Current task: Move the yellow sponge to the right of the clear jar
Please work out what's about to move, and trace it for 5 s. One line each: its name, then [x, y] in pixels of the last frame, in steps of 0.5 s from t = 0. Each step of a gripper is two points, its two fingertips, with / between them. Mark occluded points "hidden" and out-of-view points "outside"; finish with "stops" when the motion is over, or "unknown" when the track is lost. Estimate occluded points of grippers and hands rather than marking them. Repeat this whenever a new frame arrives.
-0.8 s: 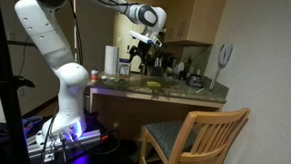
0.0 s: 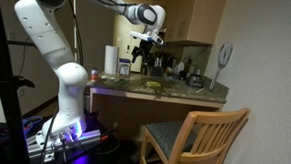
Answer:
gripper: [143, 68]/[134, 64] [144, 68]/[135, 63] [160, 61]/[152, 57] [158, 66]/[152, 64] [149, 73]/[144, 68] [146, 82]/[144, 77] [149, 81]/[147, 78] [152, 85]/[150, 82] [154, 86]/[152, 83] [152, 85]/[152, 83] [150, 83]/[150, 82]

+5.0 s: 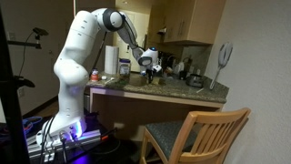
yellow sponge: [153, 81] [144, 73] [135, 66] [127, 59] [128, 59] [130, 60] [139, 63] [141, 63] [133, 66] [128, 70] [128, 72]
gripper: [150, 83]/[150, 82] [143, 81]/[143, 80] [130, 66]/[130, 65] [127, 63]/[127, 61] [126, 61]/[125, 60] [130, 64]/[129, 63] [141, 67]/[140, 66] [145, 66]/[144, 66] [132, 68]/[131, 67] [128, 72]/[127, 71] [129, 73]/[128, 73]

